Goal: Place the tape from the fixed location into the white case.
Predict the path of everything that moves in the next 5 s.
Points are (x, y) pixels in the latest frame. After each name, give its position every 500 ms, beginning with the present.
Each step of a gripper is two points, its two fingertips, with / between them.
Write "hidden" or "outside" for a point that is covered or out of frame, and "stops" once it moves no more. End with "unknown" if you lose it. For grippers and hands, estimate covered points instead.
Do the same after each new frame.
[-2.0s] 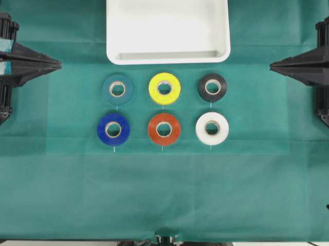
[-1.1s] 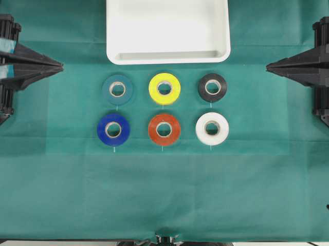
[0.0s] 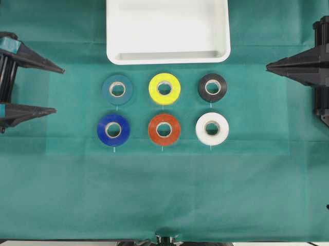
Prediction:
robot's left gripper: (65, 67)/(54, 116) (75, 73)/(64, 121) (120, 77)/(111, 126) (174, 83)/(167, 134) (179, 88)/(172, 136) (179, 97)/(172, 141) (171, 103)/(164, 146) (170, 103)/(163, 146) (171, 104)/(164, 147) (169, 111)/(162, 151) (170, 119)/(164, 156)

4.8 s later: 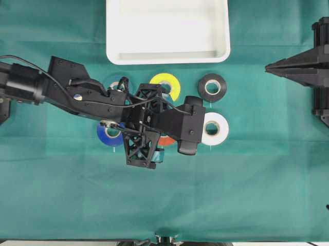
red tape roll: (164, 130) (164, 130) (164, 130) (164, 130) (164, 130) (164, 131) (163, 131) (163, 131) (163, 131) (164, 127) (163, 122)
robot's left gripper: (170, 118)/(163, 156) (170, 124)/(163, 159) (169, 126)/(162, 161) (166, 127)/(159, 161) (165, 128)/(159, 161) (165, 140)/(163, 148) (164, 140)/(162, 148) (164, 140)/(162, 148) (163, 140)/(162, 149) (167, 138)/(165, 147) (165, 132)/(162, 143)

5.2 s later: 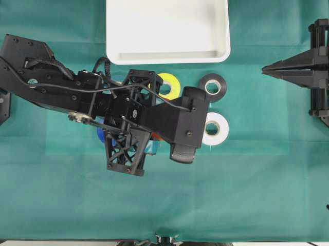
red tape roll: (162, 120) (162, 120) (162, 119) (159, 87) (154, 46) (151, 20) (151, 19) (153, 24) (155, 30) (156, 27) (157, 26)
robot's left gripper: (162, 131)/(160, 142) (162, 131)/(159, 142) (162, 131)/(159, 142) (166, 97)/(165, 107) (163, 43)/(163, 53) (157, 27)/(158, 37) (156, 27)/(158, 37) (160, 32)/(162, 42) (162, 39)/(164, 48) (163, 32)/(165, 39) (163, 34)/(164, 41)

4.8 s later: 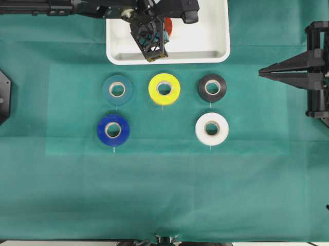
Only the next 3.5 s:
robot's left gripper: (163, 34)/(165, 42) (163, 33)/(164, 41) (161, 26)/(165, 48) (160, 22)/(165, 53) (160, 15)/(165, 48) (158, 6)/(162, 43) outside/(159, 37) outside/(160, 38)

